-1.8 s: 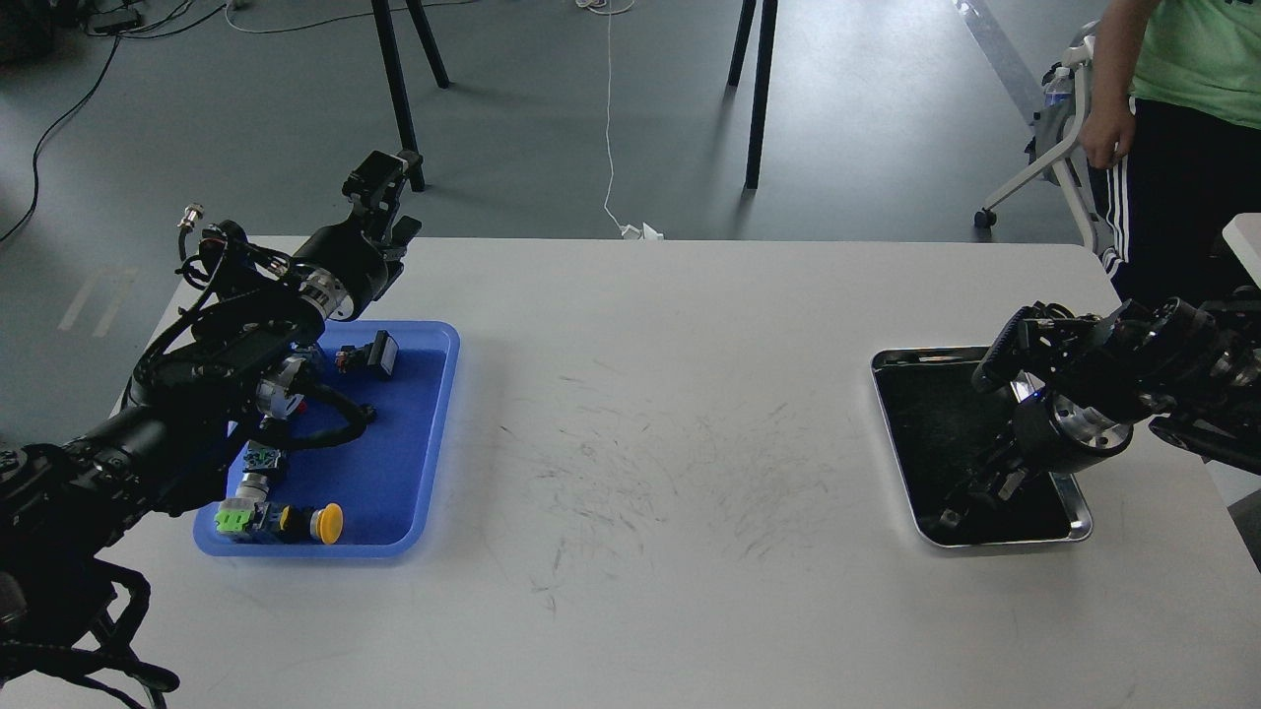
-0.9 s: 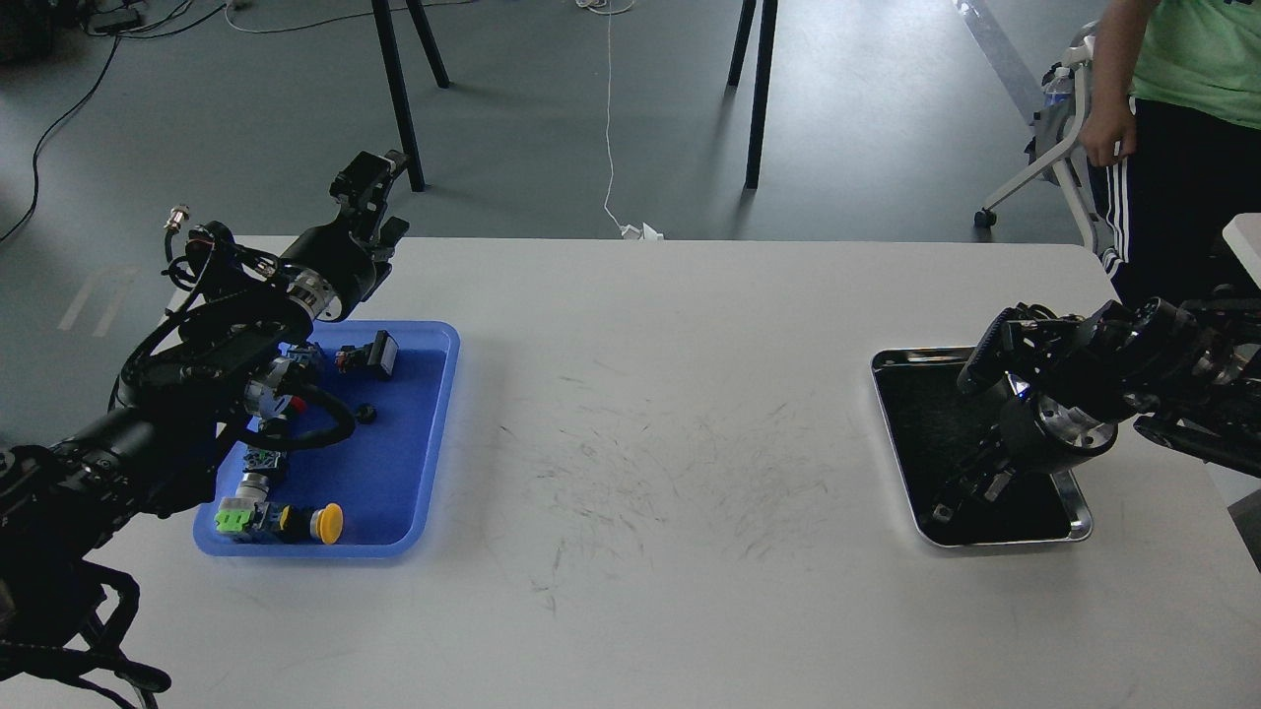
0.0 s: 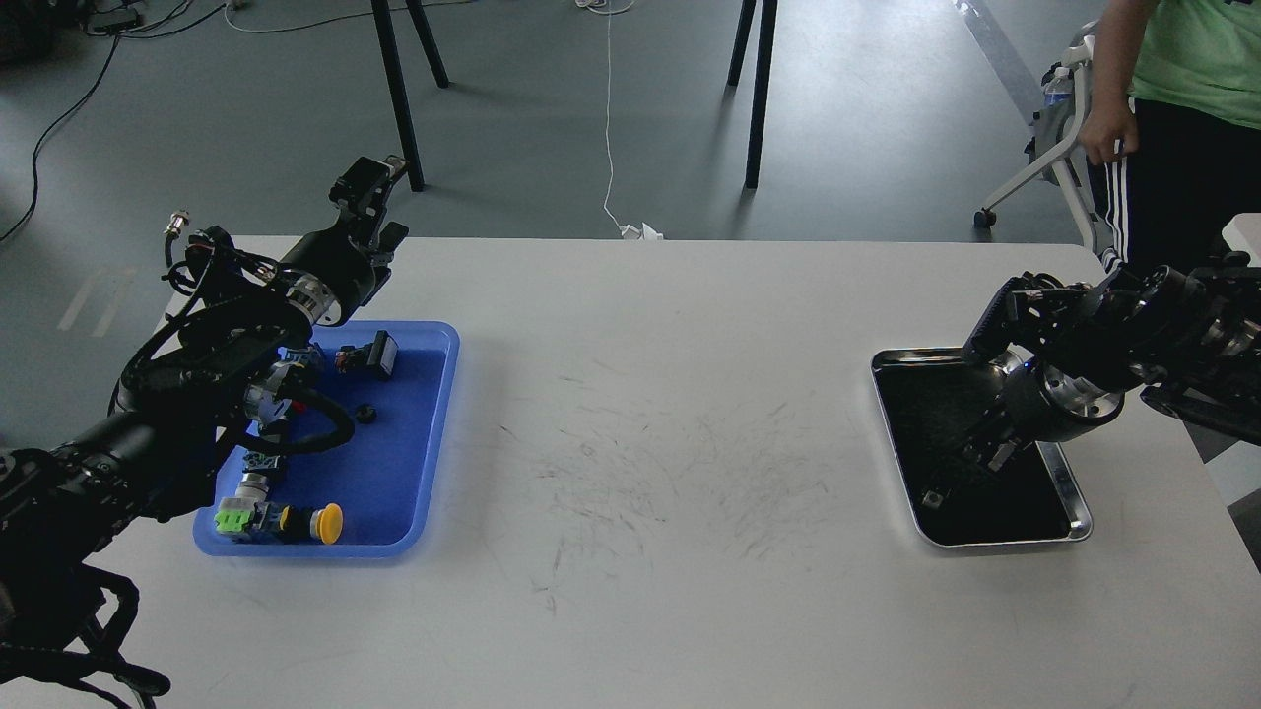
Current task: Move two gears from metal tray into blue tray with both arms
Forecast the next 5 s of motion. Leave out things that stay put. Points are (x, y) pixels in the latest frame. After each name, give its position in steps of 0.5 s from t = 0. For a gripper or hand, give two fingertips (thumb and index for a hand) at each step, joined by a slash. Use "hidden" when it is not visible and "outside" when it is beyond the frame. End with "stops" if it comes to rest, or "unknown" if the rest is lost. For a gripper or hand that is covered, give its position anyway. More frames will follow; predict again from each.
small black gear: (969, 453) (842, 318) (677, 296) (571, 356) (567, 411) (583, 425) (582, 434) (577, 442) (552, 454) stops
left robot hand: (406, 228)/(402, 163) (357, 215)/(355, 148) (316, 205)/(312, 138) (301, 203)/(295, 132) (285, 199)/(277, 128) (265, 192)/(255, 119) (253, 187)/(241, 112) (254, 187)/(241, 112) (267, 186)/(253, 111) (328, 183)/(315, 105) (390, 198)/(387, 130)
right robot hand: (973, 443)/(965, 457) (848, 308)/(838, 320) (685, 286)/(673, 297) (579, 344)/(567, 358) (574, 399)/(563, 412) (589, 411)/(577, 426) (589, 416)/(578, 437) (599, 401)/(577, 437) (614, 317)/(577, 347) (658, 177)/(609, 176) (745, 75)/(697, 46)
robot's left gripper: (397, 163)/(400, 224) (344, 147)/(350, 210) (302, 137)/(310, 202) (286, 133)/(296, 198) (262, 126)/(275, 193) (246, 121)/(261, 189) (230, 114)/(247, 183) (228, 113)/(245, 183) (235, 115)/(252, 185) (307, 113)/(324, 184) (380, 124)/(383, 191)
robot's right gripper: (968, 453)/(973, 445) (844, 316)/(847, 310) (690, 294)/(692, 291) (572, 358)/(573, 356) (573, 410)/(574, 408) (585, 425)/(587, 422) (580, 439)/(587, 427) (584, 458)/(604, 423) (561, 351)/(605, 313) (550, 160)/(607, 157) (711, 35)/(756, 69)

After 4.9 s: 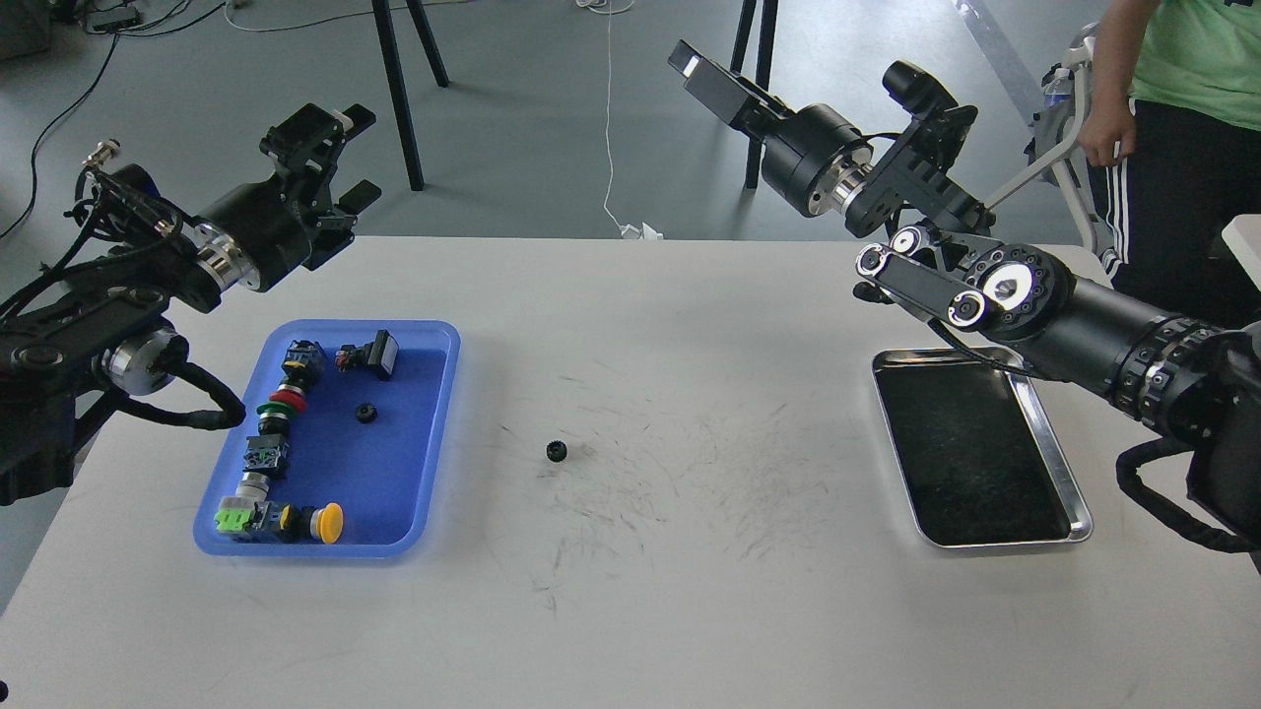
left robot hand: (376, 189)/(368, 112) (454, 243)/(477, 213) (513, 301)/(553, 306) (577, 339)/(623, 372) (602, 376)/(645, 424) (578, 400)/(614, 448) (548, 410)/(584, 455) (546, 423)/(577, 465) (553, 431)/(579, 465) (558, 437)/(575, 461) (561, 439)/(573, 459)
right robot hand: (725, 79)/(676, 49) (840, 60)/(798, 29) (919, 60)/(885, 22) (976, 96)/(968, 26) (1022, 143)/(1039, 63) (1028, 152)/(1052, 73) (1023, 181)/(1064, 104) (1023, 197)/(1066, 124) (1020, 201)/(1061, 129) stops
human hand: (1129, 154)/(1105, 167) outside outside (1125, 152)/(1105, 165) (1128, 152)/(1107, 165) (1129, 152)/(1107, 165) (1116, 134)/(1088, 110) (1109, 138)/(1080, 118) (1123, 147)/(1095, 143) (1129, 152)/(1103, 161) (1131, 152)/(1103, 162)
robot's left gripper: (361, 113)/(371, 183) (492, 191)/(467, 234) (546, 294)/(503, 297) (633, 388)/(590, 351) (650, 419)/(610, 379) (612, 442)/(579, 401) (584, 456)/(552, 416) (578, 465)/(551, 431) (579, 471)/(558, 444) (573, 468)/(561, 452) (568, 467)/(561, 458)
robot's right gripper: (675, 58)/(723, 85) (849, 11)/(880, 60) (875, 29)/(906, 77) (966, 16)/(974, 81) (1059, 69)/(1035, 142) (1062, 75)/(1033, 148) (1068, 103)/(1027, 173) (1068, 123)/(1026, 191) (1064, 129)/(1025, 198) stops

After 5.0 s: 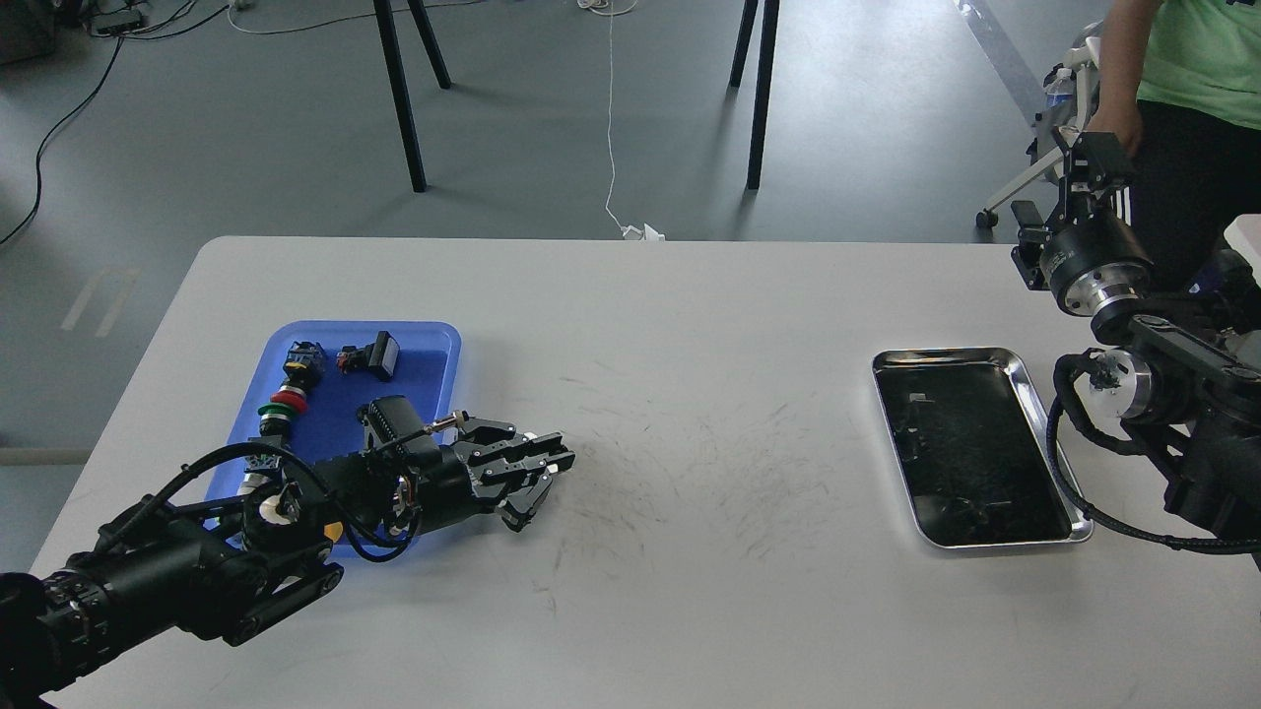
small black gear: (560, 451) (469, 384) (366, 399) (353, 425) (347, 447) (345, 470) stops
left robot hand: (562, 439)/(573, 459) (475, 372)/(487, 392) (370, 387)/(385, 407) (360, 413)/(365, 433) (349, 437)/(363, 453) (331, 443)/(351, 469) (293, 317)/(337, 330) (293, 189)/(315, 151) (358, 164)/(353, 96) (423, 181)/(397, 104) (427, 183)/(391, 105)
right robot hand: (1019, 205)/(1058, 132) (1019, 203)/(1058, 132) (1014, 203)/(1053, 132) (1013, 205)/(1050, 134) (1009, 207)/(1044, 134) (1009, 207)/(1044, 134) (1002, 210)/(1037, 137) (997, 179)/(1036, 102) (966, 137)/(1007, 55) (919, 112)/(969, 26) (899, 116)/(954, 31)
robot's left gripper: (568, 466)/(561, 457) (490, 391)/(483, 382) (366, 388)/(358, 380) (363, 427)/(354, 419) (361, 451)/(351, 442) (355, 469)/(331, 445) (350, 372)/(306, 352) (304, 131)/(279, 171) (341, 91)/(353, 157) (401, 116)/(424, 187) (369, 110)/(398, 181)
robot's right gripper: (1063, 132)/(1024, 200) (1062, 131)/(1023, 200) (1057, 129)/(1019, 197) (1054, 133)/(1017, 202) (1050, 134)/(1014, 203) (1051, 134)/(1014, 203) (1041, 142)/(1007, 210) (1038, 111)/(1002, 182) (1012, 46)/(972, 122) (977, 25)/(925, 105) (954, 27)/(903, 108)

